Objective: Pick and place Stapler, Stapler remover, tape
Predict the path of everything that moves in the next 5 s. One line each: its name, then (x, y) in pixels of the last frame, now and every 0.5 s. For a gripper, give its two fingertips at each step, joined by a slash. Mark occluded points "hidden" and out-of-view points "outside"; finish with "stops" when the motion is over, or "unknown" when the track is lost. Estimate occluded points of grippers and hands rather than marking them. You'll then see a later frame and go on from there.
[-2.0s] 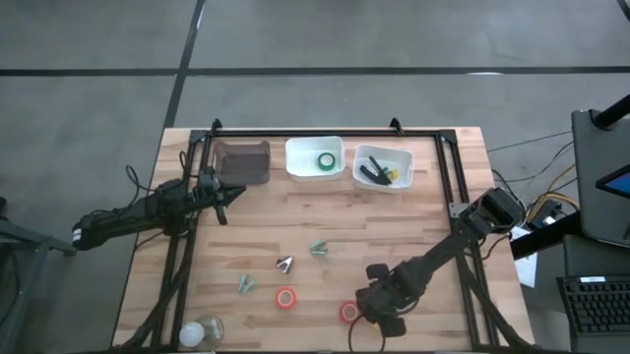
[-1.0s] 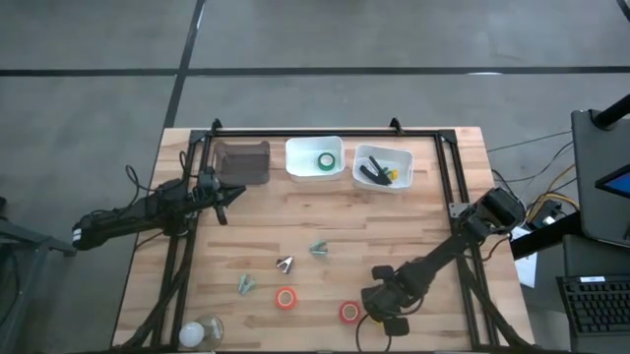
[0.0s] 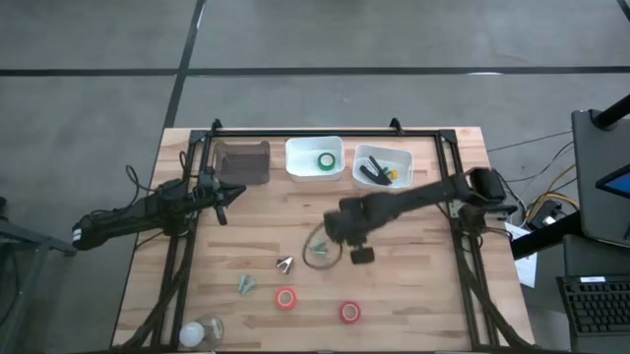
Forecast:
yellow tape roll: hidden (329, 199) (320, 164) (319, 141) (324, 149) (325, 156) (325, 156) hidden (325, 156) stops
robot's right gripper: (349, 238)/(349, 236) (330, 193)/(330, 190) (319, 152)/(320, 149) (322, 137)/(323, 135) (326, 148)/(328, 146) (328, 152)/(329, 150) (327, 154)/(330, 150) (322, 162)/(325, 152) (330, 238)/(329, 227) (346, 288)/(342, 277) (349, 307)/(346, 297)

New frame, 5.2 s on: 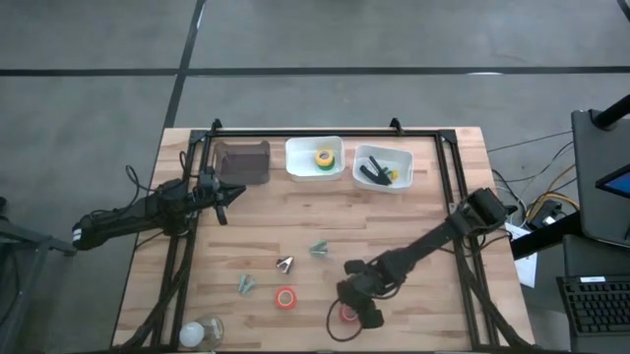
red tape roll: (349, 312) (350, 311) (349, 296) (347, 280) (346, 277) (346, 277) (346, 277) (344, 274) (334, 248) (318, 196) (306, 160)
robot's right gripper: (353, 309)/(350, 299) (350, 303)/(348, 297) (348, 296)/(347, 295) (339, 253)/(339, 252) (338, 258)/(338, 256) (343, 275)/(342, 263) (346, 275)/(345, 263) (346, 271)/(345, 266) (326, 246)/(326, 244) (316, 175)/(316, 173) (307, 156)/(308, 153)

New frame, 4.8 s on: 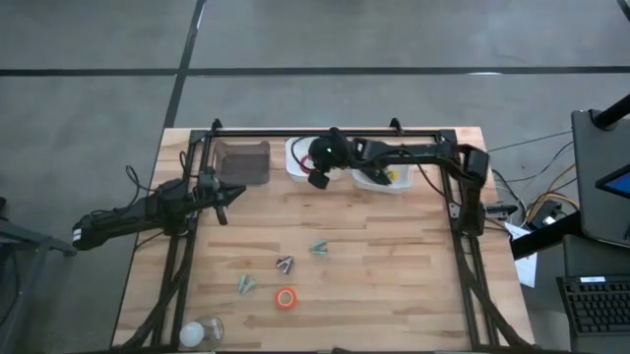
orange tape roll: (285, 298) (285, 298) (285, 298) (285, 298) (285, 298) (285, 298) (286, 297) (290, 291) (293, 287) hidden hidden
robot's right gripper: (310, 159)/(312, 157) (307, 154)/(309, 151) (308, 159)/(312, 152) (295, 203)/(296, 191) (287, 274)/(282, 262) (294, 312)/(286, 300) (292, 314)/(285, 303) (291, 305)/(288, 300) (295, 289)/(294, 286) (303, 254)/(302, 252) (307, 185)/(307, 182)

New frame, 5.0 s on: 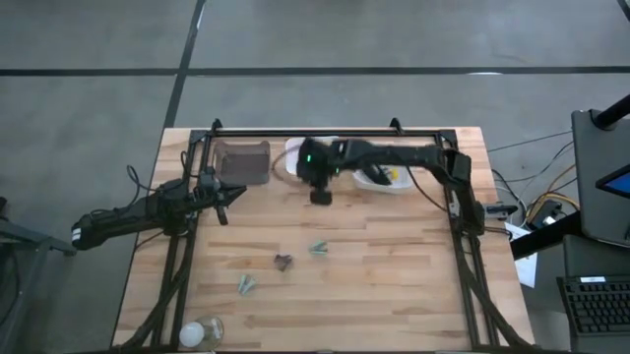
robot's right gripper: (307, 185)/(307, 182) (307, 158)/(307, 155) (301, 160)/(302, 157) (302, 164)/(305, 155) (308, 180)/(308, 178) (323, 203)/(323, 203) (360, 200)/(360, 200) (386, 199)/(386, 199) (387, 211)/(387, 211) (388, 216)/(388, 216) (393, 213)/(393, 213)

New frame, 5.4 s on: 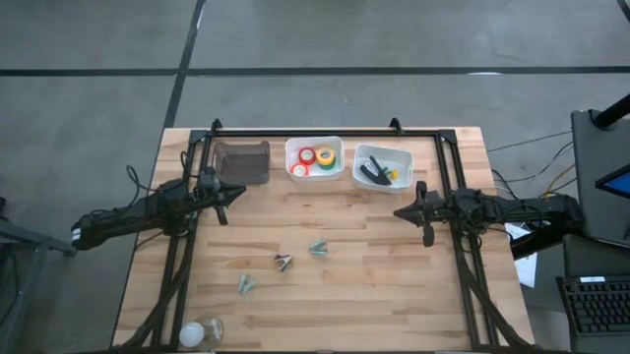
robot's left gripper: (244, 188)/(245, 189) (244, 188)/(245, 189) (244, 187)/(245, 188) (229, 160)/(229, 160) (259, 181)/(261, 185) (287, 196)/(290, 207) (317, 212)/(321, 225) (320, 229)/(324, 241) (321, 231)/(324, 243) stops

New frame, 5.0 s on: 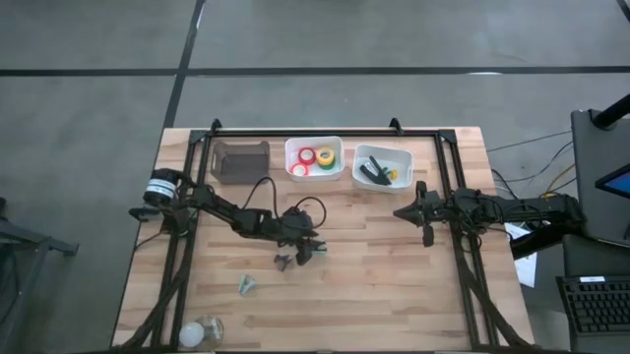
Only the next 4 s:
teal staple remover: (318, 248) (320, 247) (322, 246) (322, 242) (317, 234) (290, 202) (258, 169) (247, 159) (246, 158)
robot's left gripper: (321, 234)/(323, 241) (324, 236)/(326, 242) (325, 237)/(326, 239) (326, 235)/(326, 235) (322, 228)/(322, 228) (288, 196)/(288, 196) (247, 163)/(247, 163) (242, 157)/(242, 157) (243, 161)/(243, 161)

